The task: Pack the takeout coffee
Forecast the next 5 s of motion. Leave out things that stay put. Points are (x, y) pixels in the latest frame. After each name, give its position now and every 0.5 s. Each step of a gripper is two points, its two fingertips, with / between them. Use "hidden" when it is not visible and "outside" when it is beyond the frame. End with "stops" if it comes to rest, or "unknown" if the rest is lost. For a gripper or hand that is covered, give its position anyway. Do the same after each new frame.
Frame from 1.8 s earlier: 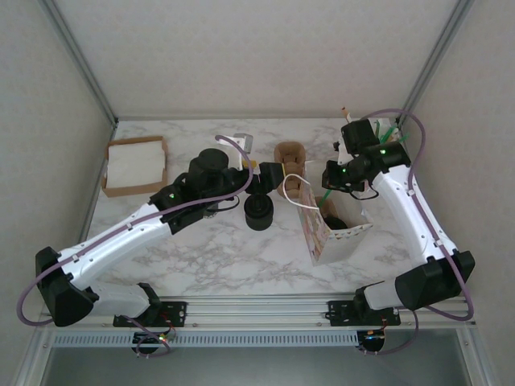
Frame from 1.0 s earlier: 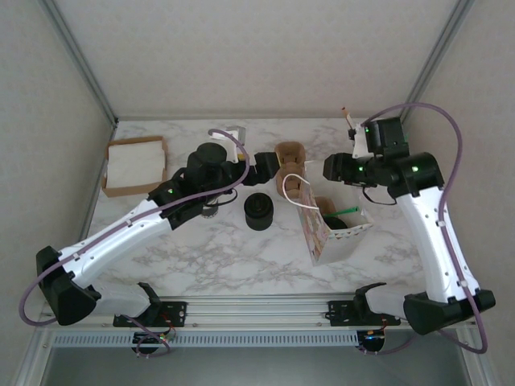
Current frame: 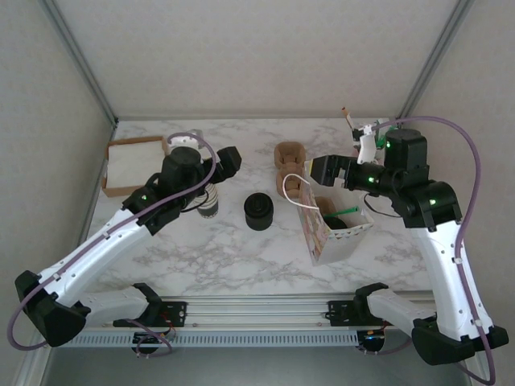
white paper napkin: (135, 164) (135, 164) (135, 164) (135, 164) (135, 164) (135, 164) (135, 163) (135, 162) (135, 159) (134, 154) (141, 128)
robot's left gripper: (206, 160)/(233, 150) (162, 158)/(187, 141) (125, 163)/(144, 147) (124, 167)/(139, 157) (129, 172)/(143, 163) (133, 168)/(141, 163) (133, 165)/(138, 162) (133, 161)/(135, 159) (128, 150)/(130, 149) (131, 152)/(131, 152) (118, 115)/(118, 115)
robot's right gripper: (310, 166)/(334, 168) (288, 153)/(310, 154) (268, 154)/(292, 153) (273, 159)/(298, 157) (273, 161)/(299, 159) (273, 163)/(299, 160) (273, 163)/(299, 161) (273, 163)/(299, 161) (273, 163)/(299, 161) (274, 165)/(300, 163) (282, 160)/(309, 158)

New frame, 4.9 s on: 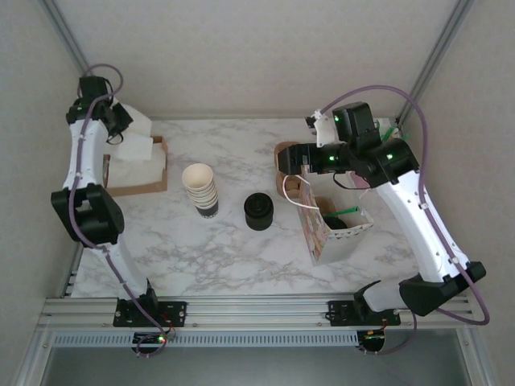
white paper napkin: (127, 131) (196, 117) (265, 104) (321, 118) (357, 153) (346, 174) (342, 170) (336, 167) (337, 168) (336, 168) (341, 176)
robot's left gripper: (120, 125)/(121, 125) (146, 92)/(146, 92) (235, 82)/(236, 82) (324, 118)/(324, 118) (347, 151)/(348, 151) (336, 171)/(337, 171) (328, 164)/(328, 164) (325, 162)/(326, 162) (328, 163)/(328, 163) (329, 162)/(329, 162) (333, 165)/(333, 165)
robot's right gripper: (280, 162)/(306, 160) (297, 155)/(327, 154) (338, 157)/(371, 161) (373, 175)/(408, 183) (377, 184)/(409, 191) (363, 185)/(396, 193) (363, 174)/(395, 184) (375, 167)/(393, 179) (374, 170)/(383, 180) (367, 163)/(377, 174) (374, 173)/(374, 173)

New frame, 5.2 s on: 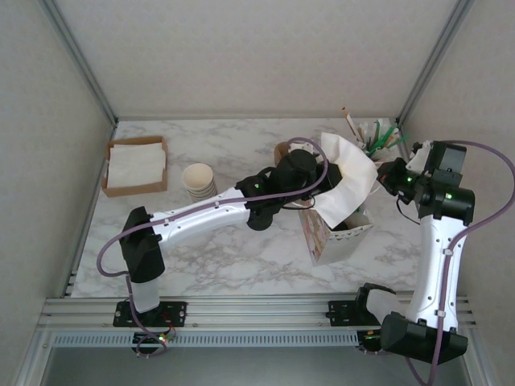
white paper napkin: (344, 179) (340, 181) (341, 192) (343, 191) (344, 192) (343, 195) (339, 202) (341, 201) stops
robot's left gripper: (340, 172)/(340, 172) (333, 175)/(333, 175) (339, 188)/(341, 188) (336, 186)/(353, 187) (337, 178)/(354, 179) (344, 184)/(351, 185) (344, 196)/(351, 197) (347, 164)/(361, 165) (315, 159)/(337, 161) (220, 148)/(252, 142) (147, 173)/(175, 156)
robot's right gripper: (378, 173)/(378, 173) (384, 173)/(384, 173) (384, 173)/(384, 173) (384, 172)/(384, 172) (383, 172)/(383, 172) (382, 173)/(382, 173) (382, 173)/(382, 173) (378, 169)/(387, 177) (389, 159)/(415, 182) (409, 178)/(435, 205) (388, 208)/(408, 233)

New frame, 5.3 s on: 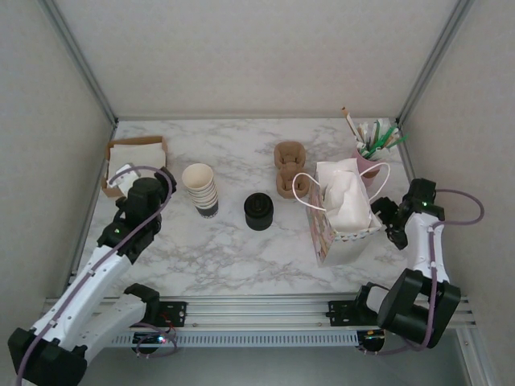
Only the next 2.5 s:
white paper napkin: (344, 199) (336, 200) (330, 203) (330, 203) (325, 201) (321, 199)
patterned paper bag: (341, 216) (332, 216) (327, 217) (327, 217) (322, 214) (317, 211)
robot's left gripper: (132, 190)/(158, 171) (125, 196)/(150, 177) (117, 203)/(142, 186) (118, 205)/(144, 191) (125, 198)/(151, 186) (133, 191)/(160, 183)
robot's right gripper: (373, 213)/(391, 237) (350, 209)/(370, 230) (359, 200)/(382, 219) (369, 197)/(394, 211) (355, 188)/(381, 197) (339, 189)/(366, 193)

